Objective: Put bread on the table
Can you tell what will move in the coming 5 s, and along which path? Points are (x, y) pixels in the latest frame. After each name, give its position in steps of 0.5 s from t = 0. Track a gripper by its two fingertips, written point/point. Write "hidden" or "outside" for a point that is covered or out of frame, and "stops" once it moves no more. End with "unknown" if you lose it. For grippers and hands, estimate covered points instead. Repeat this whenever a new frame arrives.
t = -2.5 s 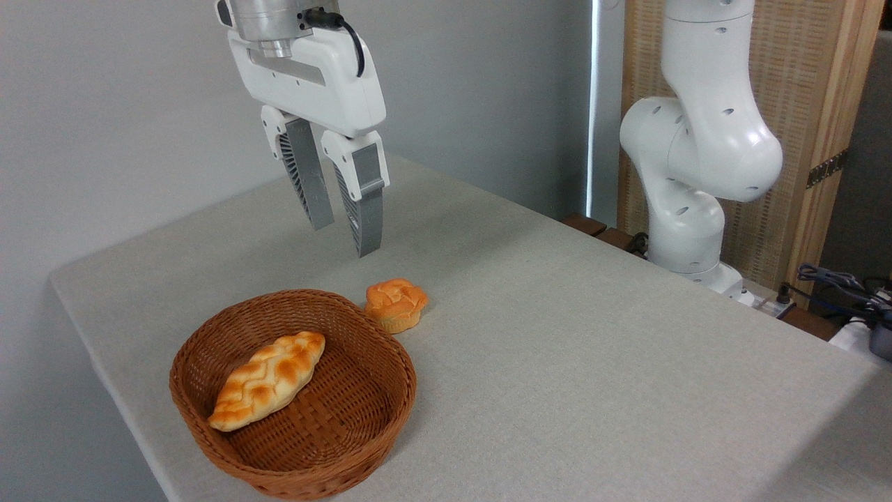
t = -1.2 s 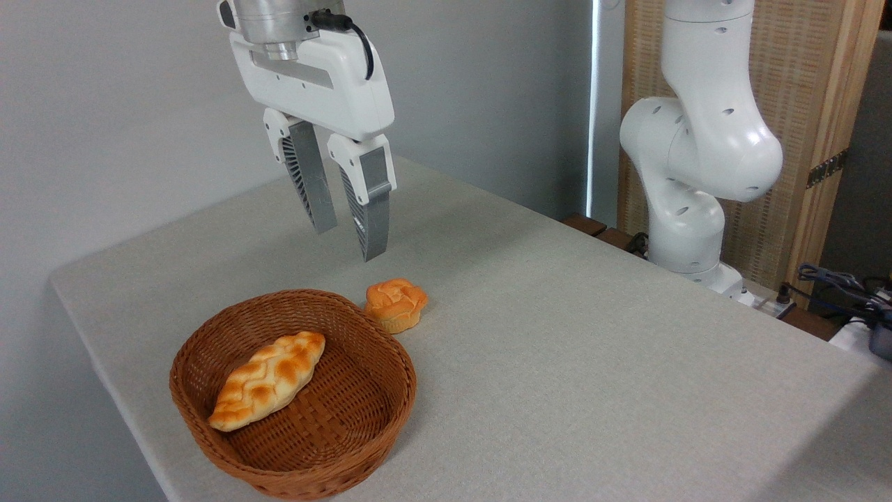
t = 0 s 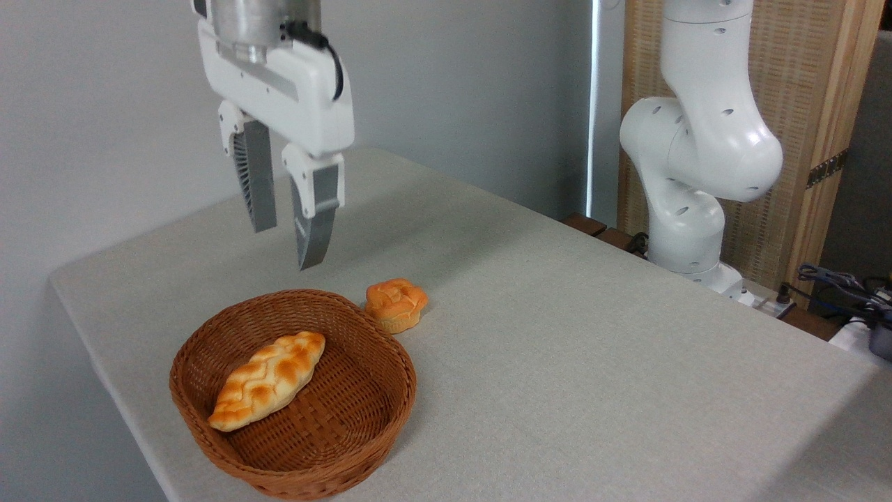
long braided bread: (268, 379) (268, 379) (268, 379) (267, 380) (266, 381) (266, 382) (268, 380) (267, 370) (284, 350) (329, 330) (380, 314)
robot gripper: (266, 227)/(311, 266) (261, 269)/(308, 305) (255, 311)/(305, 344) (255, 342)/(308, 372) (250, 360)/(301, 389) (252, 365)/(300, 395) (255, 361)/(296, 389) (256, 349)/(295, 376) (275, 327)/(312, 355) (323, 308)/(354, 336) (376, 293)/(404, 321)

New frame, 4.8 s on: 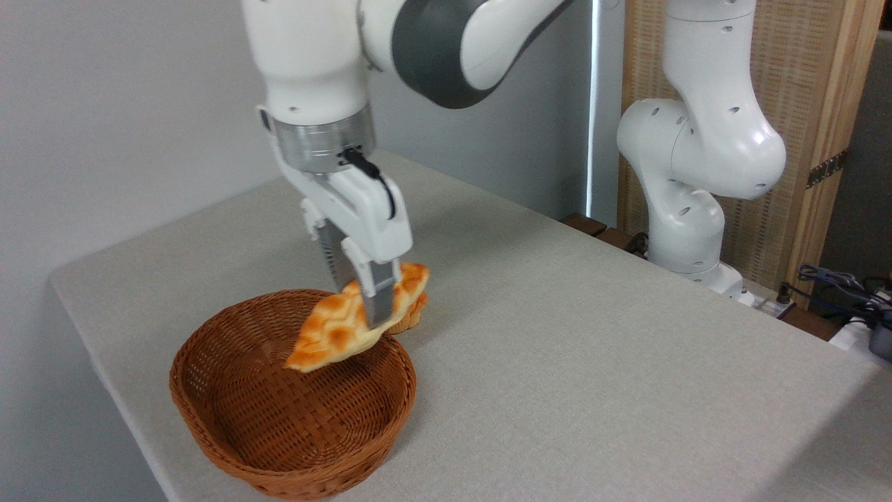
long braided bread: (355, 318) (416, 307) (461, 305) (474, 310) (477, 330) (484, 339) stops
robot gripper: (351, 297)/(379, 325) (414, 286)/(441, 315) (457, 282)/(484, 313) (465, 288)/(494, 320) (463, 284)/(499, 322) (461, 283)/(500, 323) (396, 243)/(438, 281) (327, 230)/(371, 266) (302, 229)/(347, 264) (314, 223)/(361, 257) (325, 224)/(372, 257)

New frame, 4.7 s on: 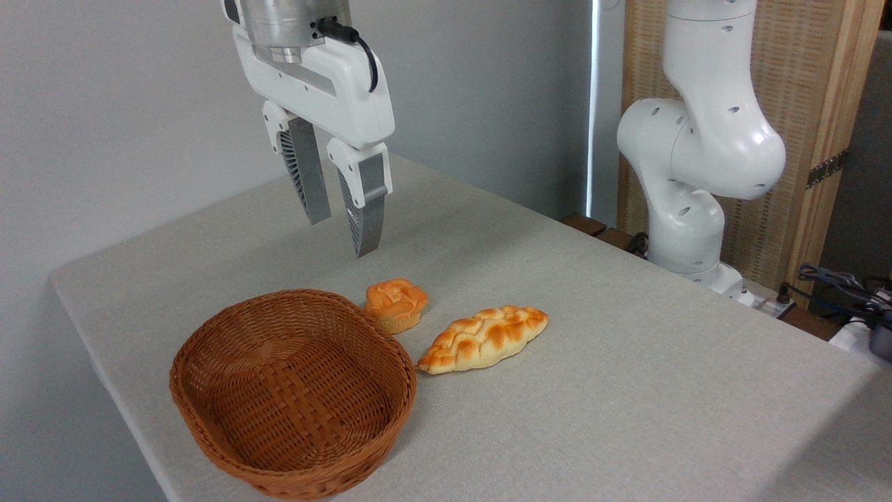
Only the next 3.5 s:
robot gripper: (321, 220)/(368, 254) (328, 226)/(375, 259) (332, 227)/(381, 259) (337, 231)/(386, 262) (340, 235)/(389, 265) (343, 239)/(392, 267) (339, 235)/(389, 265) (336, 233)/(387, 264)

